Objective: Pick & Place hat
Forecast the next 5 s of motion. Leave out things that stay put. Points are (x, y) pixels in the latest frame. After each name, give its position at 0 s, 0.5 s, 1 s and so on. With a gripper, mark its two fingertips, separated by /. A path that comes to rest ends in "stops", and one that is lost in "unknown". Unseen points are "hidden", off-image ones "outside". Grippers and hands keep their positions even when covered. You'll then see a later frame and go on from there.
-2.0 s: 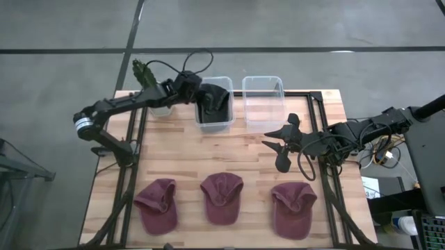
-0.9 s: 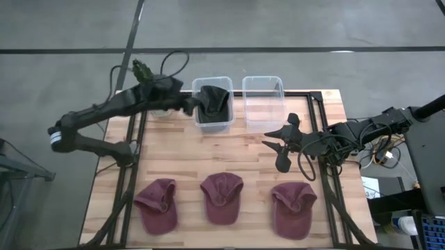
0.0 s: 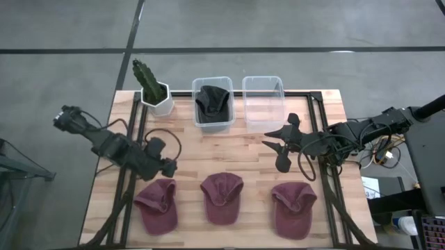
maroon baseball cap: (157, 206) (157, 206) (157, 206) (157, 206) (157, 206) (157, 207) (162, 208) (175, 210) (179, 211) stops
robot's left gripper: (171, 166)/(177, 168) (157, 190)/(164, 191) (132, 206)/(140, 208) (134, 212)/(142, 214) (138, 213)/(146, 215) (136, 214)/(144, 215) (143, 213)/(151, 214) (157, 207)/(165, 208) (163, 206)/(170, 208) (165, 209)/(171, 212) (165, 208)/(171, 211)

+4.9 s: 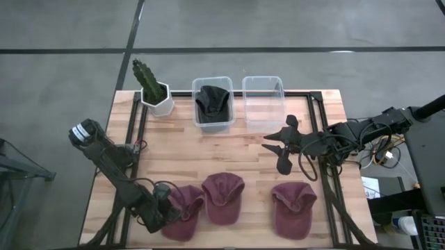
maroon baseball cap: (181, 212) (181, 213) (181, 213) (177, 210) (174, 203) (176, 192) (184, 175) (202, 150) (215, 135) (219, 130) (222, 126)
robot's left gripper: (165, 208)/(171, 211) (165, 209)/(165, 209) (165, 209)/(165, 209) (160, 206)/(160, 206) (157, 199)/(157, 199) (159, 191)/(159, 191) (166, 177)/(166, 177) (186, 155)/(186, 155) (197, 140)/(197, 140) (201, 137)/(201, 137) (204, 134)/(204, 134)
robot's right gripper: (262, 145)/(264, 139) (262, 145)/(264, 139) (263, 145)/(264, 139) (263, 145)/(264, 139) (263, 145)/(264, 139) (263, 145)/(264, 139) (261, 146)/(263, 141) (253, 150)/(256, 141) (242, 154)/(246, 139) (240, 139)/(246, 127) (237, 137)/(243, 127)

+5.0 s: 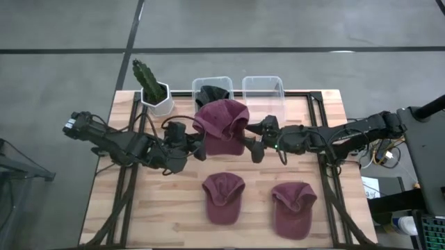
maroon baseball cap: (222, 126) (226, 129) (226, 130) (226, 130) (226, 130) (226, 131) (233, 124) (250, 102) (259, 92) (261, 96) (262, 97)
robot's left gripper: (204, 134)/(204, 134) (208, 137)/(208, 137) (208, 137)/(209, 138) (208, 137)/(209, 138) (208, 137)/(209, 138) (207, 137)/(211, 139) (202, 136)/(209, 140) (193, 129)/(200, 134) (188, 127)/(196, 133) stops
robot's right gripper: (237, 137)/(243, 127) (237, 133)/(240, 127) (239, 130)/(239, 130) (239, 130)/(239, 130) (239, 130)/(239, 130) (239, 130)/(239, 130) (245, 122)/(245, 122) (263, 99)/(263, 99) (270, 86)/(270, 86) (271, 93)/(272, 93) (271, 94)/(272, 94)

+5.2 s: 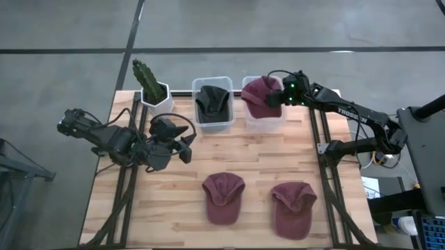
maroon baseball cap: (262, 97) (263, 103) stops
robot's right gripper: (272, 96)/(274, 96) (271, 99)/(276, 98) (272, 99)/(277, 98) (272, 100)/(275, 100) (270, 99)/(271, 98) (271, 98)/(273, 98) (273, 102)/(274, 101) (271, 97)/(272, 96) (284, 130)/(285, 129) (296, 171)/(298, 171) (307, 195)/(308, 194)

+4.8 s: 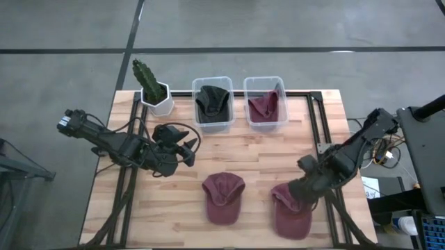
maroon baseball cap: (293, 210) (293, 210) (293, 210) (293, 210) (292, 210) (287, 210) (280, 210) (272, 192) (272, 160) (274, 129) (269, 106)
robot's right gripper: (305, 188)/(306, 187) (310, 204)/(315, 202) (309, 213)/(320, 211) (307, 215)/(317, 212) (302, 216)/(312, 214) (296, 214)/(304, 212) (294, 210)/(294, 210) (279, 194)/(279, 194) (281, 161)/(281, 161) (286, 132)/(286, 132) (284, 101)/(284, 101)

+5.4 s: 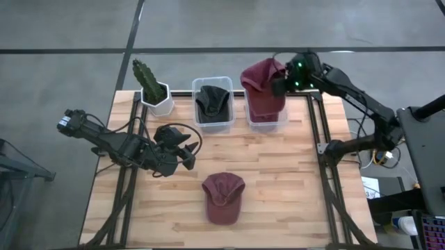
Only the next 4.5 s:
maroon baseball cap: (264, 87) (265, 94) (265, 95) (264, 96) (265, 99) stops
robot's right gripper: (274, 86)/(274, 86) (273, 91)/(273, 91) (275, 92)/(275, 92) (273, 94)/(273, 94) (273, 98)/(276, 98) (276, 103)/(280, 102) (280, 99)/(285, 98) (276, 92)/(278, 92) (273, 99)/(274, 98) (278, 90)/(279, 90)

